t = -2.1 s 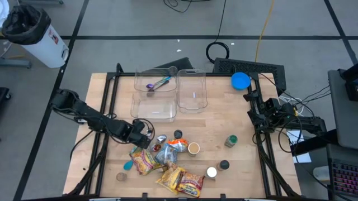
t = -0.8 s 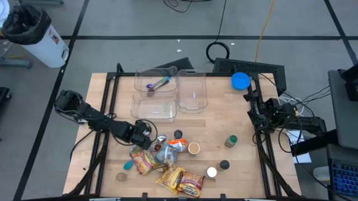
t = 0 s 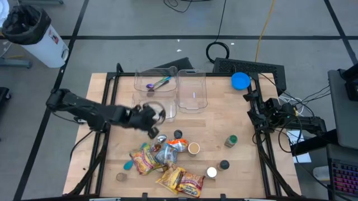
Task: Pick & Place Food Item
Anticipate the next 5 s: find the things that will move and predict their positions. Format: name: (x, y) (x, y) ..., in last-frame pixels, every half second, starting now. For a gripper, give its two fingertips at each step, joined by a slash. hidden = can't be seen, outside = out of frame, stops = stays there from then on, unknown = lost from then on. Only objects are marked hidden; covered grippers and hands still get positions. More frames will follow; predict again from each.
silver spoon: (150, 118) (154, 85) (155, 80) stops
robot's left gripper: (157, 120)/(157, 120) (159, 85)/(159, 85) (163, 76)/(163, 77) (155, 75)/(156, 76) (154, 72)/(155, 76) (147, 81)/(152, 88) (129, 132)/(135, 137) (123, 156)/(130, 158) (121, 165)/(129, 167) (122, 165)/(130, 167) (124, 167)/(126, 168)

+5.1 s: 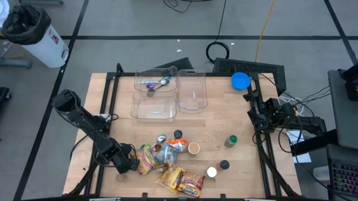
teal plastic spoon: (135, 156) (136, 150) (141, 139) (151, 126) (158, 109) (154, 83) (153, 76) (158, 83) (159, 86) stops
robot's left gripper: (125, 167)/(126, 167) (128, 161)/(129, 161) (138, 149)/(138, 149) (147, 131)/(147, 131) (162, 111)/(163, 111) (149, 82)/(150, 82) (147, 80)/(148, 81) (147, 79)/(149, 81) (148, 91)/(152, 98) (144, 127)/(147, 134) (143, 138)/(146, 144)

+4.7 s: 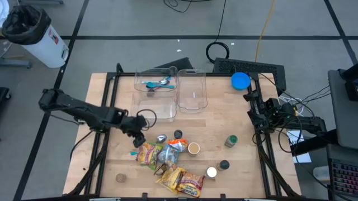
green and pink snack bag: (149, 154) (149, 154) (149, 154) (150, 143) (150, 124) (145, 103) (143, 97) (145, 100) stops
robot's left gripper: (142, 134)/(146, 141) (143, 137)/(147, 143) (145, 142)/(145, 143) (147, 136)/(147, 136) (145, 117)/(146, 117) (140, 94)/(140, 94) (139, 97)/(139, 97) (136, 94)/(138, 95) (136, 90)/(142, 93) (137, 76)/(145, 81) (153, 91)/(155, 99)

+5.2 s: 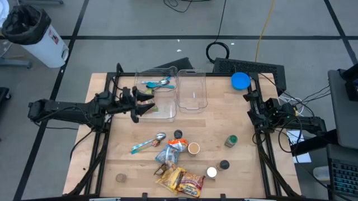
large silver spoon: (150, 141) (150, 141) (150, 141) (150, 141) (150, 141) (151, 141) (151, 140) (153, 139) (159, 131) (150, 94) (152, 83)
robot's left gripper: (155, 96)/(155, 104) (154, 96)/(154, 105) (155, 96)/(154, 105) (156, 130)/(152, 139) (143, 138)/(143, 147) (144, 135)/(145, 144) (144, 138)/(146, 145) (146, 141)/(146, 142) (153, 131)/(153, 132) (144, 94)/(144, 95) (147, 83)/(148, 84)

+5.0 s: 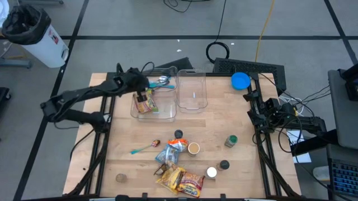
iridescent spoon with teal handle: (147, 147) (147, 147) (147, 147) (147, 147) (147, 147) (147, 147) (147, 146) (147, 142) (147, 137) (149, 114) (151, 88)
robot's left gripper: (147, 83)/(148, 84) (150, 81)/(151, 83) (148, 72)/(151, 79) (155, 89)/(160, 98) (150, 134)/(150, 143) (146, 138)/(148, 146) (146, 140)/(148, 148) (147, 143)/(148, 144) (150, 135)/(150, 135) (155, 112)/(155, 113) (156, 82)/(156, 82)

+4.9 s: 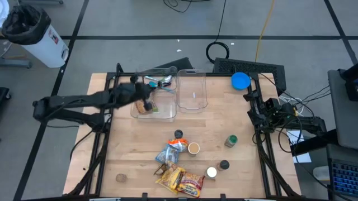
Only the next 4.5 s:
iridescent spoon with teal handle: (150, 89) (152, 81) stops
orange and white snack bag: (178, 145) (178, 145) (178, 145) (178, 145) (178, 145) (178, 145) (178, 145) (178, 142) (172, 124) (163, 104)
robot's left gripper: (156, 87)/(156, 87) (156, 74)/(156, 74) (155, 77)/(156, 78) (152, 75)/(156, 79) (159, 99)/(162, 108) (168, 130)/(165, 140) (172, 136)/(170, 146) (173, 137)/(173, 140) (170, 121)/(170, 121) (161, 99)/(161, 99)

